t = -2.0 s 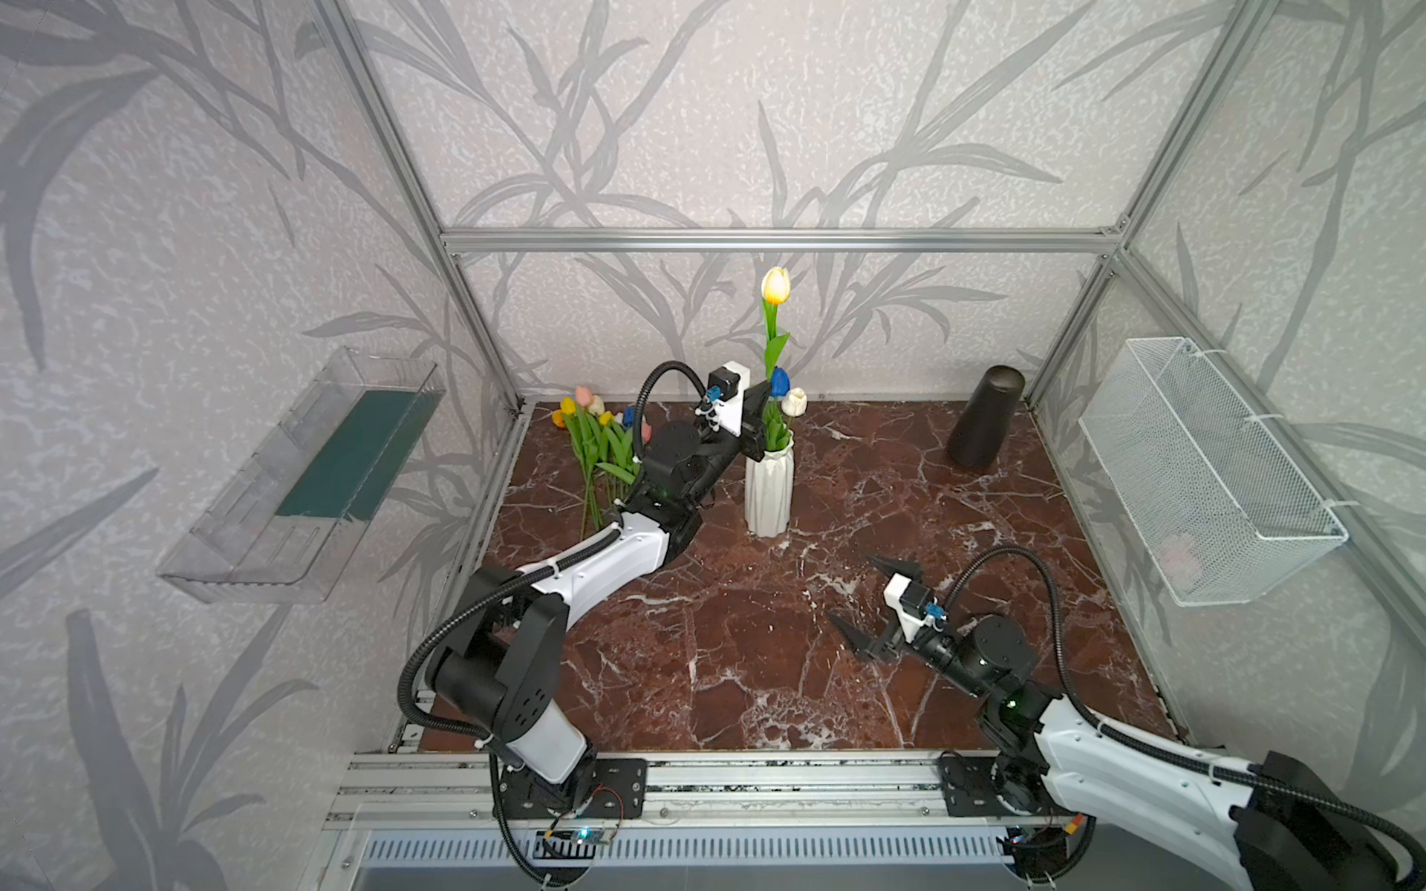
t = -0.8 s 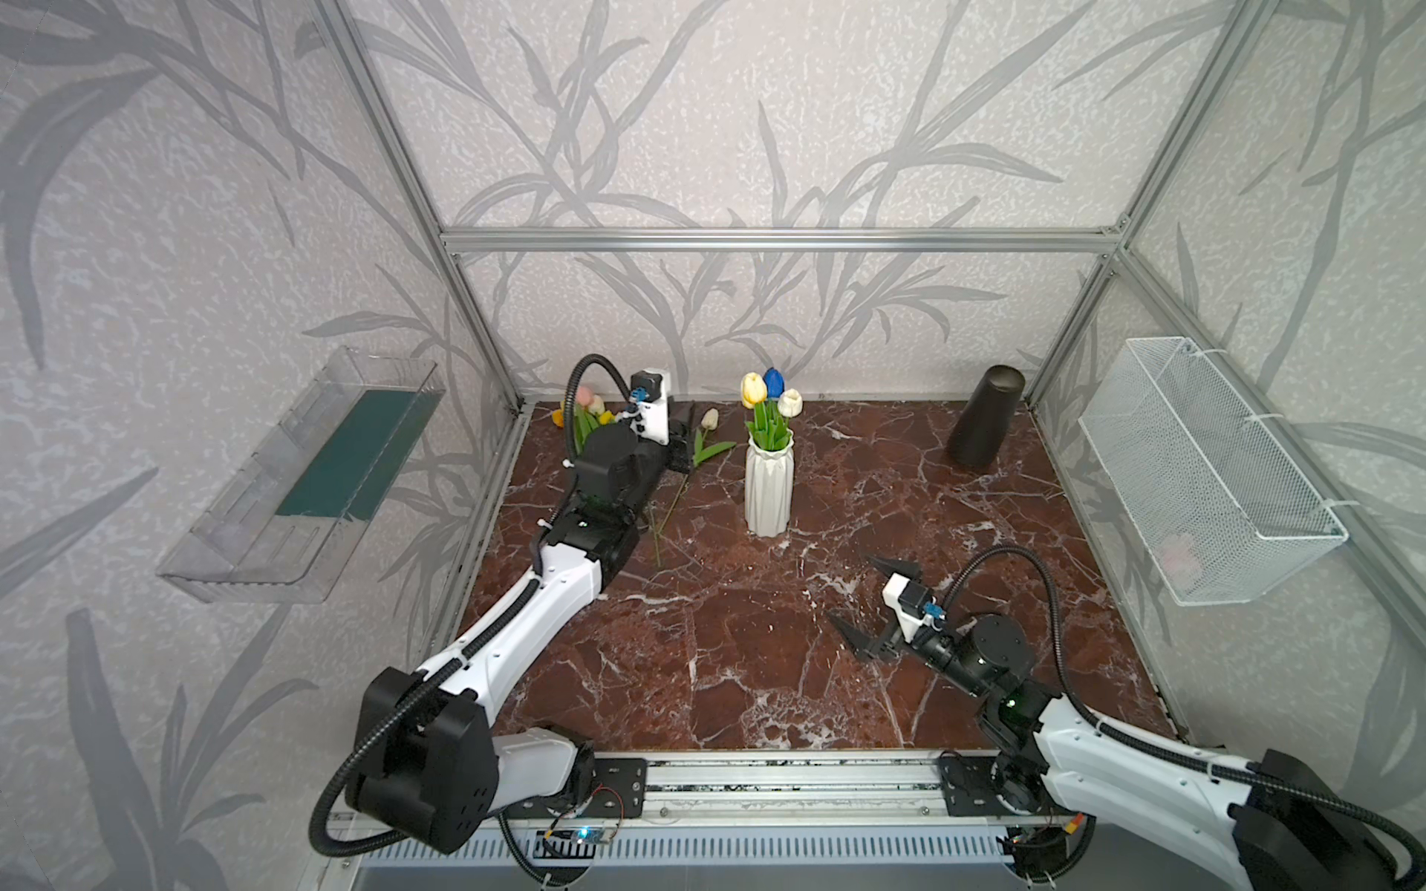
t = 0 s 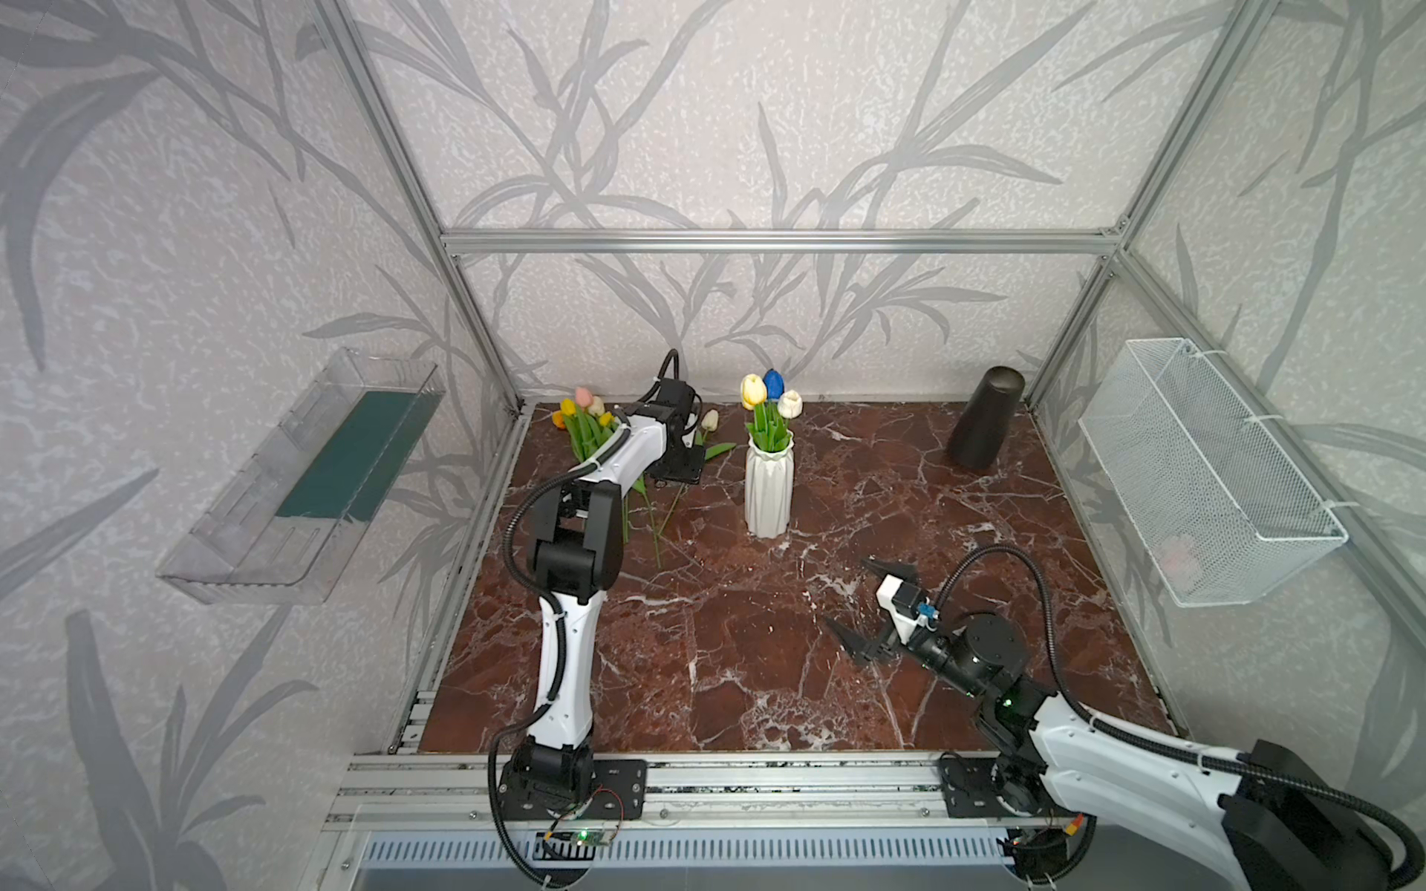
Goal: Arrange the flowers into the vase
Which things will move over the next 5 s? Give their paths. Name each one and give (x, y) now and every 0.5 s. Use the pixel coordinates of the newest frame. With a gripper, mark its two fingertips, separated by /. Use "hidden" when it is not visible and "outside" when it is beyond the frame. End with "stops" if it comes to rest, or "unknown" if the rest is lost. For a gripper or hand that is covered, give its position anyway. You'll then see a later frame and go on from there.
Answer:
white tulip: (693, 466) (693, 466) (695, 462) (693, 441) (693, 394) (784, 356) (798, 350) (798, 354) (795, 367) (783, 413) (766, 437)
robot's left gripper: (678, 474)/(701, 477) (686, 481)/(700, 484) (692, 481)/(692, 481) (688, 453)/(688, 453) (694, 431)/(694, 431) (781, 399)/(781, 399) (792, 385)/(792, 385) (791, 383)/(791, 383) (786, 401)/(786, 401) (775, 402)/(790, 413) (761, 389)/(774, 397)

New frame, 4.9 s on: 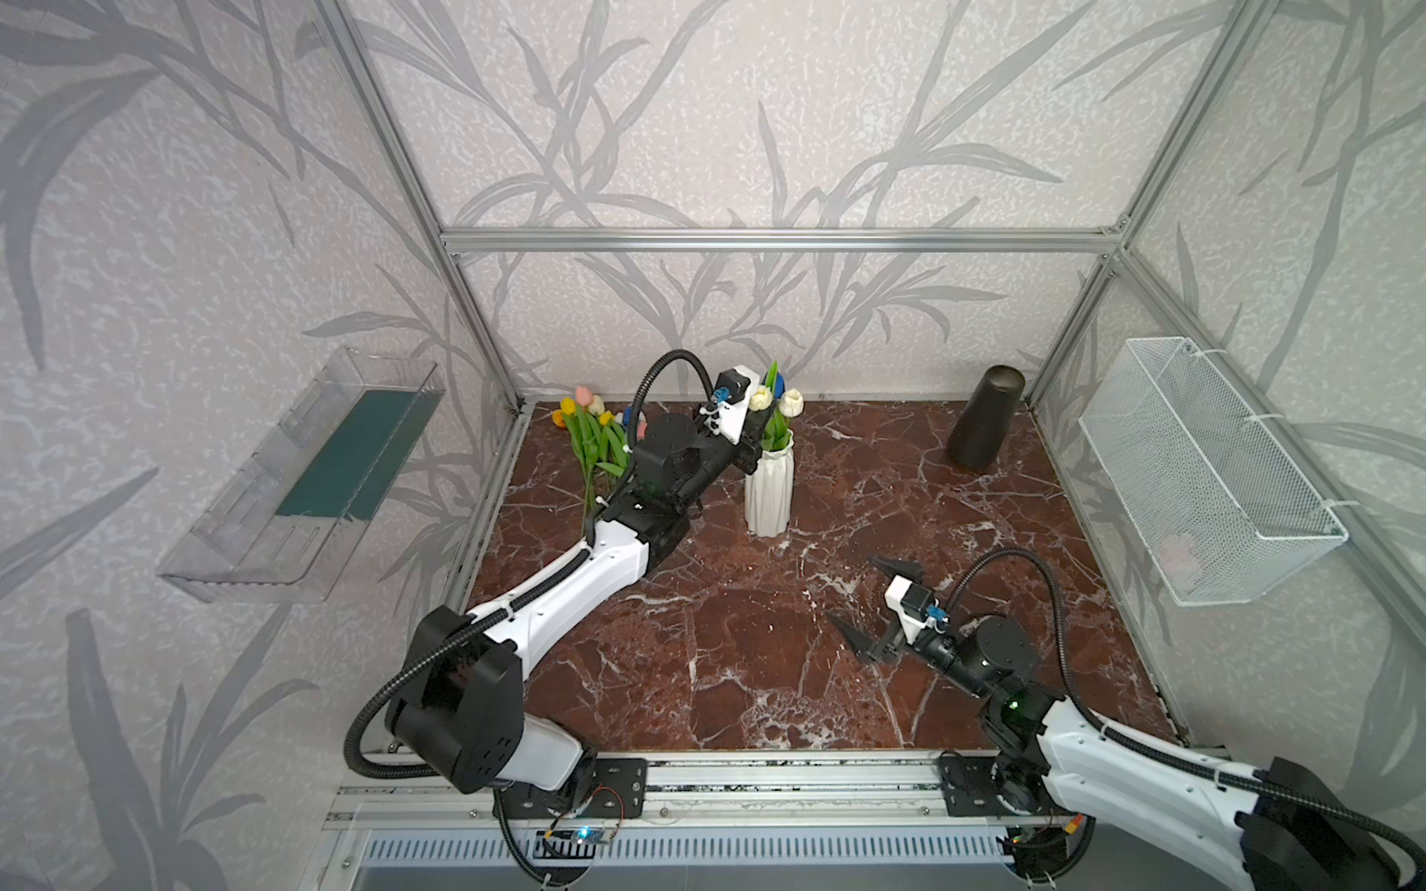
pink tulip: (635, 472) hidden hidden hidden (635, 472) (635, 472) (635, 472) (639, 474) (646, 465) (663, 413) (750, 399)
robot's left gripper: (763, 395)/(776, 403) (764, 378)/(775, 384) (769, 398)/(778, 404) (758, 395)/(790, 416) (705, 400)/(755, 429) (626, 440)/(653, 437) (638, 474)/(657, 472) (643, 500)/(656, 499) (651, 501)/(651, 501) (679, 446)/(679, 446) (772, 427)/(772, 427)
robot's right gripper: (828, 612)/(864, 558) (828, 613)/(863, 558) (828, 613)/(863, 559) (827, 613)/(862, 559) (827, 613)/(862, 560) (824, 615)/(858, 562) (824, 616)/(857, 562) (825, 615)/(859, 561) (826, 614)/(860, 560) (825, 601)/(862, 549) (828, 500)/(864, 475)

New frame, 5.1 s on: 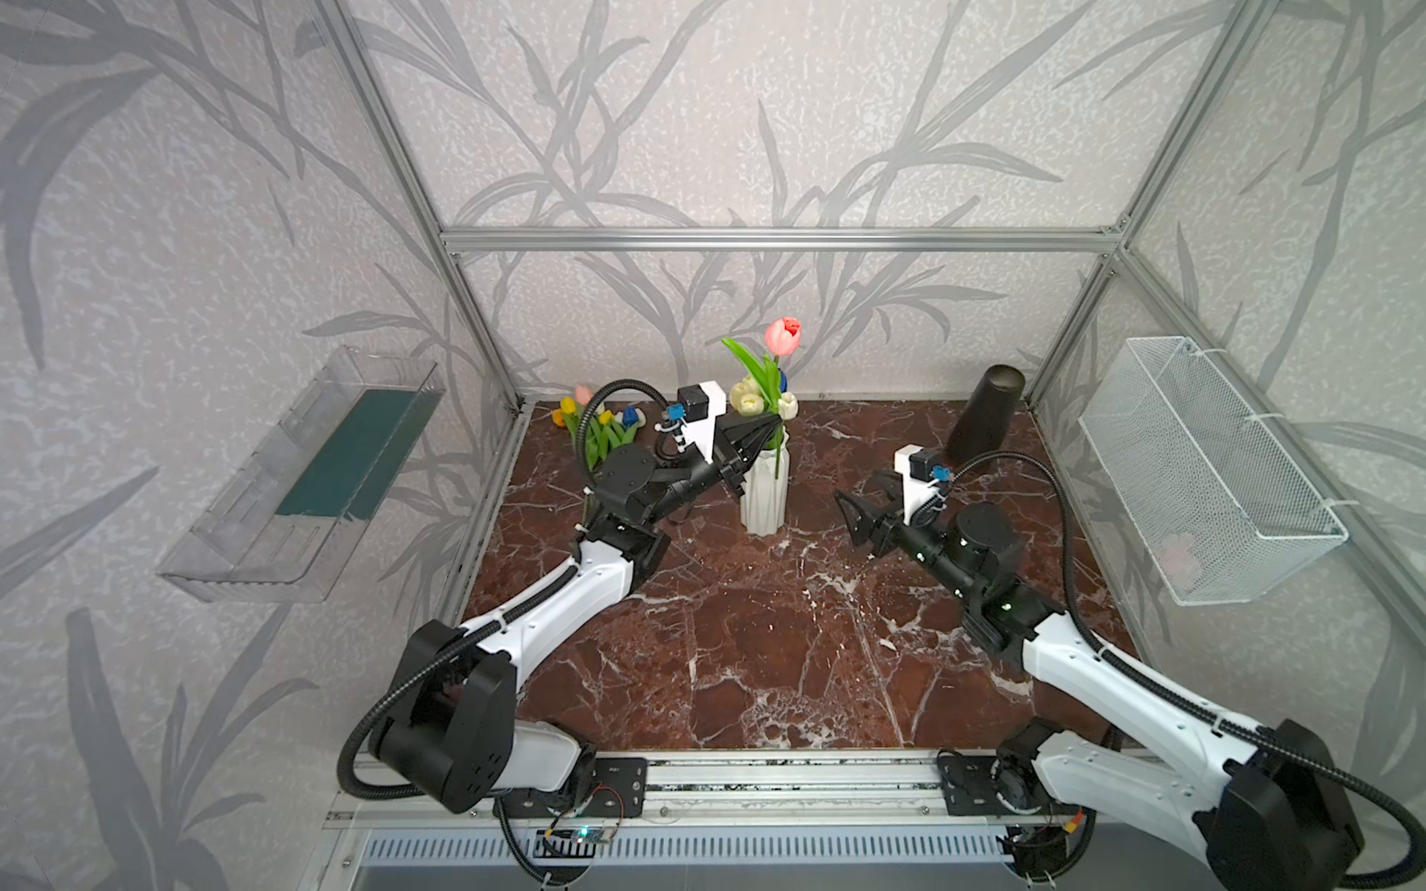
pink tulip: (769, 399) (771, 374) (773, 376) (769, 410) (764, 437) (761, 453) (762, 458) (762, 461) (762, 461) (759, 457) (756, 438)
robot's left gripper: (778, 419)/(778, 419) (780, 390)/(780, 390) (778, 394)/(779, 395) (773, 422)/(773, 422) (755, 419)/(770, 431) (746, 419)/(752, 423) (758, 421)/(763, 424) (730, 405)/(748, 416) (682, 500)/(709, 510) (689, 514)/(719, 527) (684, 509)/(717, 522)
robot's right gripper: (835, 492)/(869, 473) (841, 495)/(871, 478) (847, 504)/(877, 486) (833, 509)/(862, 489) (823, 502)/(852, 483) (809, 500)/(837, 480) (806, 498)/(834, 479) (788, 497)/(824, 470) (754, 486)/(787, 456) (739, 478)/(766, 450) (737, 466)/(763, 439)

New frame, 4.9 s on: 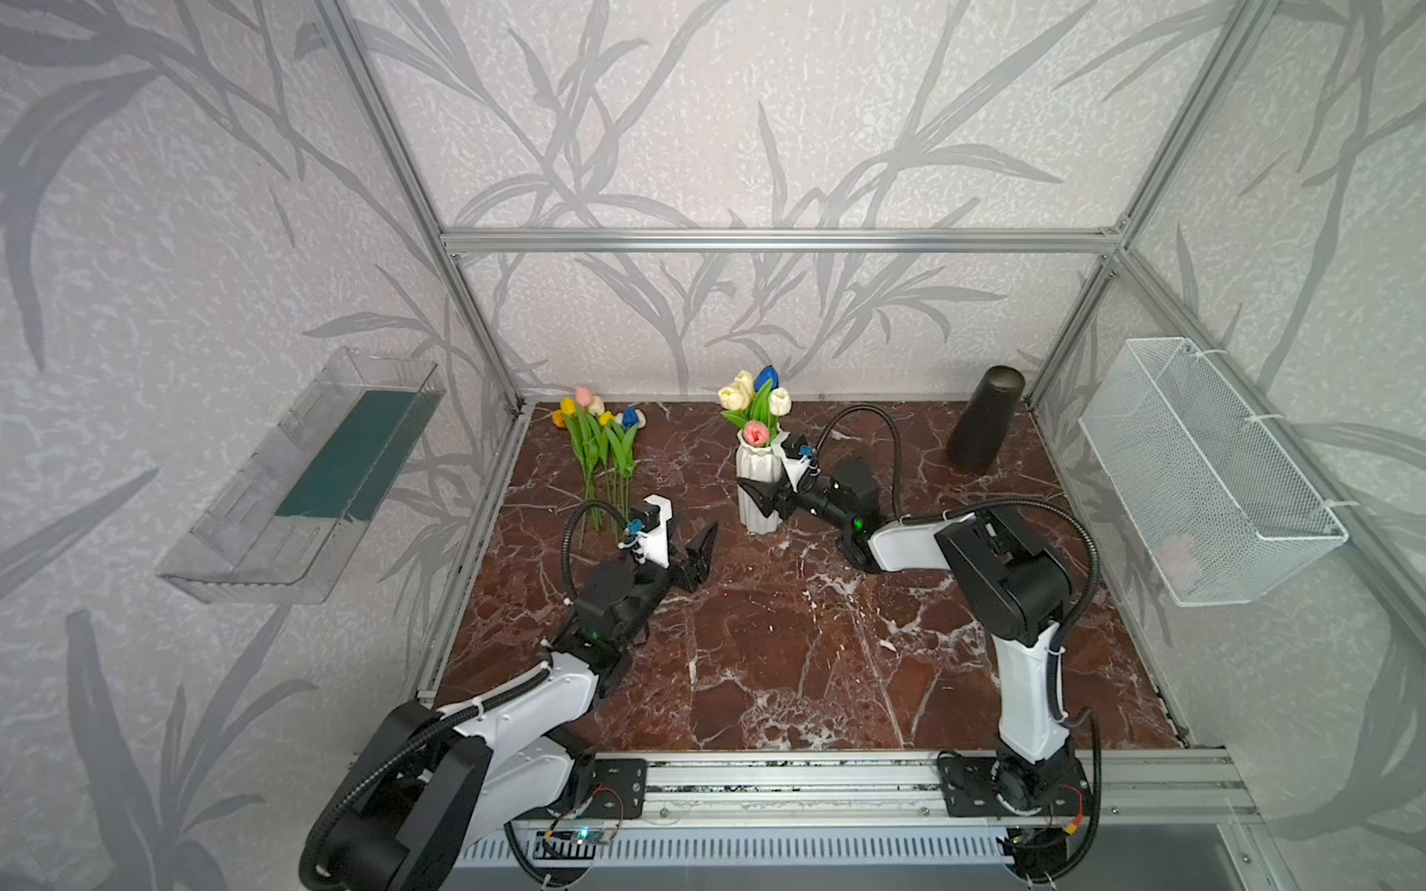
cream-yellow tulip: (753, 425) (748, 362) (745, 342) stops
white tulip: (751, 430) (744, 370) (741, 349) stops
pink tulip: (757, 454) (753, 393) (747, 367) stops
white ribbed vase: (760, 481) (751, 416) (749, 395) stops
black tapered vase: (985, 419) (985, 419) (985, 419) (985, 419) (985, 419) (985, 419) (985, 419) (984, 418) (981, 415) (980, 418) (966, 444)
robot's left gripper: (687, 512)/(718, 525) (678, 504)/(712, 517) (678, 507)/(713, 521) (676, 505)/(715, 520) (673, 493)/(716, 509) (726, 463)/(767, 485) (742, 485)/(782, 507) (740, 481)/(781, 504) (733, 477)/(776, 499) (726, 482)/(769, 504) (703, 478)/(750, 497)
robot's right gripper: (740, 476)/(765, 449) (732, 401)/(759, 377) (730, 387)/(756, 367) (726, 380)/(759, 355) (751, 399)/(787, 375) (975, 352)/(1032, 358) (978, 421)/(1028, 429) (969, 400)/(1016, 403) (965, 393)/(1011, 395) (963, 399)/(1004, 397) (946, 426)/(986, 420)

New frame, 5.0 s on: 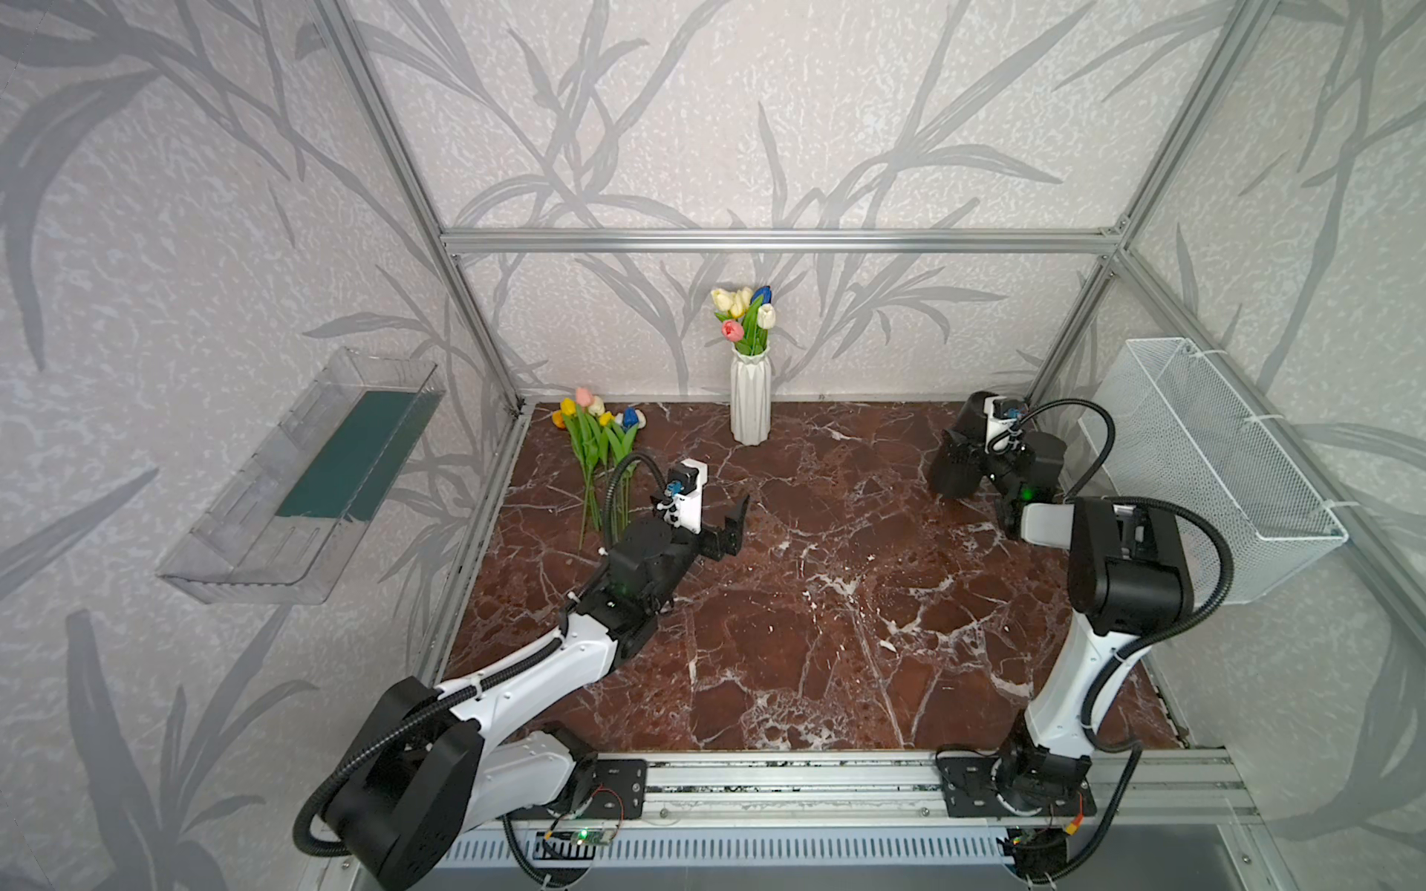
black tapered vase: (965, 446) (888, 488) (811, 531) (791, 546) stops
white tulip: (628, 470) (628, 470) (628, 470) (628, 470) (628, 470) (628, 470) (628, 470) (631, 470) (639, 470) (671, 456) (721, 430)
robot's left gripper: (701, 478)/(749, 497) (650, 473)/(701, 478) (620, 490)/(669, 485) (621, 489)/(669, 483) (602, 472)/(651, 462) (603, 453)/(617, 449) (615, 477)/(630, 475) (630, 485)/(635, 484) (642, 497)/(642, 497) (660, 474)/(660, 474) (698, 453)/(698, 453)
robot's right gripper: (942, 429)/(981, 422) (784, 502)/(809, 464) (769, 542)/(790, 500) (764, 556)/(785, 515) (769, 548)/(796, 498) (826, 538)/(866, 485) (837, 609)/(872, 556) stops

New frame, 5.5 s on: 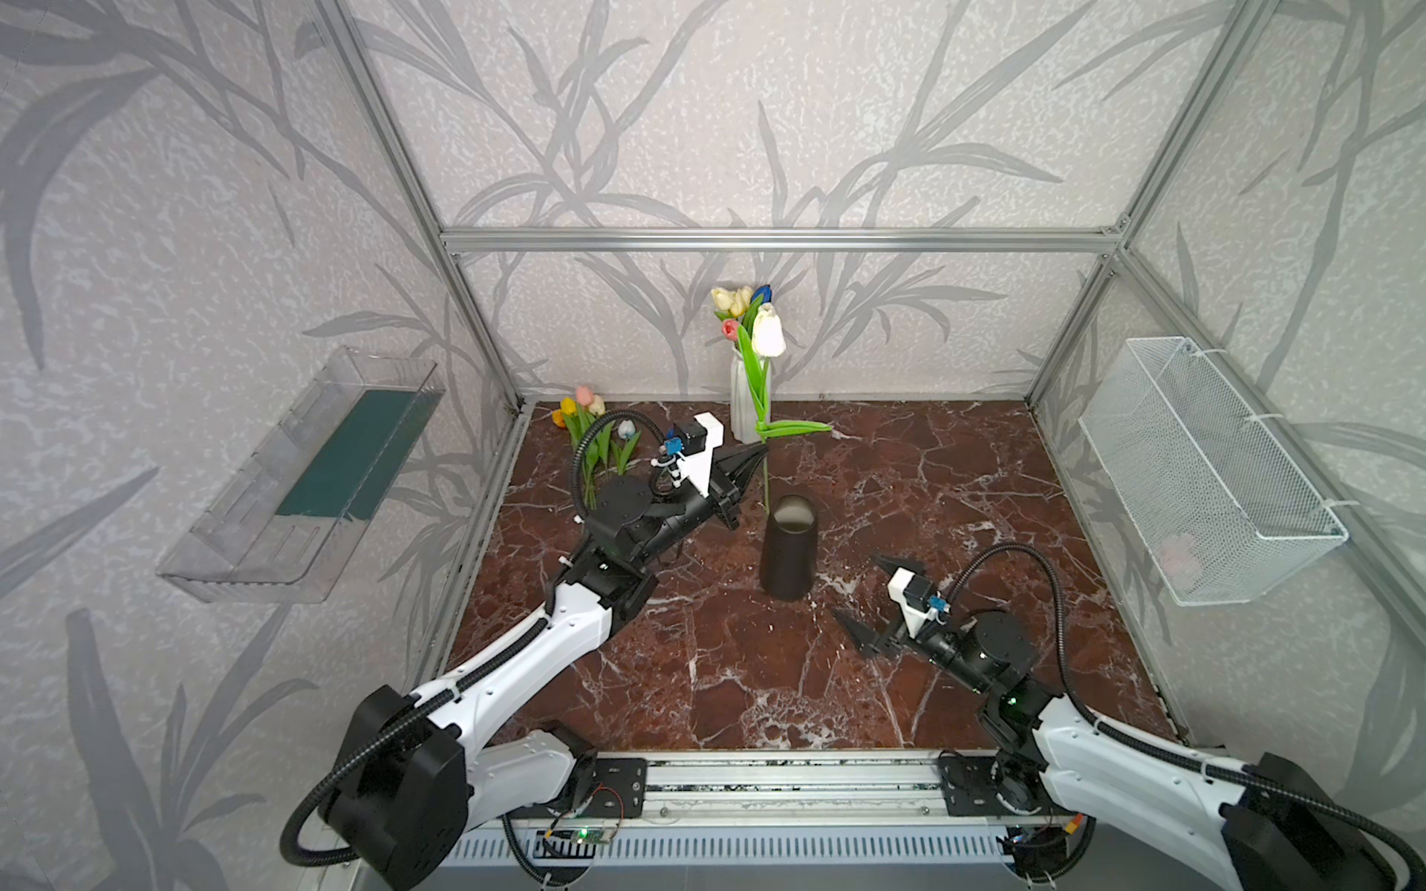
white tulip: (771, 403) (798, 419) (801, 475) (802, 506) stops
blue tulip: (648, 481) (648, 481) (648, 481) (648, 481) (648, 481) (648, 481) (648, 481) (646, 479) (649, 464) (670, 439) (686, 430)
robot's left gripper: (768, 449)/(768, 449) (794, 457)/(795, 457) (794, 497)/(800, 503) (772, 488)/(790, 510) (646, 436)/(676, 443) (637, 460)/(667, 464) (638, 489)/(659, 494) (648, 488)/(652, 489) (653, 490)/(653, 490) (651, 463)/(651, 463) (718, 442)/(718, 442)

